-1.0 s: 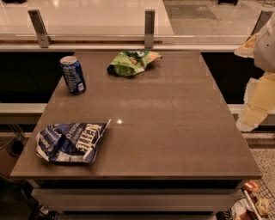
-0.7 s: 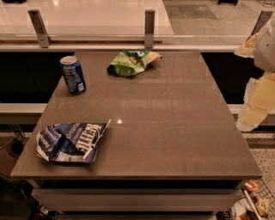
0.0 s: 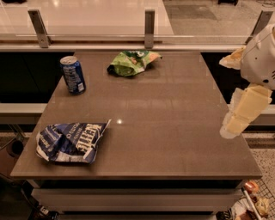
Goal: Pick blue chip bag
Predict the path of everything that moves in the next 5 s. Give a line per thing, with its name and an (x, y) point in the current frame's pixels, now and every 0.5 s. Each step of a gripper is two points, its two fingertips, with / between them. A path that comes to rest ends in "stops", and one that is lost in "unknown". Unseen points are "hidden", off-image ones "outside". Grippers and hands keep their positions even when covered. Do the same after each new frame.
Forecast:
blue chip bag: (70, 143) (70, 143) (70, 143) (70, 143) (70, 143) (70, 143) (70, 143) (70, 142) (69, 141) (65, 140) (63, 140)
robot gripper: (225, 135)/(220, 63) (195, 144)/(193, 72) (160, 146)/(162, 78) (128, 149)/(133, 85) (101, 160)/(110, 92) (95, 160)/(105, 94) (84, 166)/(93, 99) (75, 172)/(83, 109) (74, 174)/(81, 122) (73, 161)/(76, 134) (71, 154)/(73, 142)

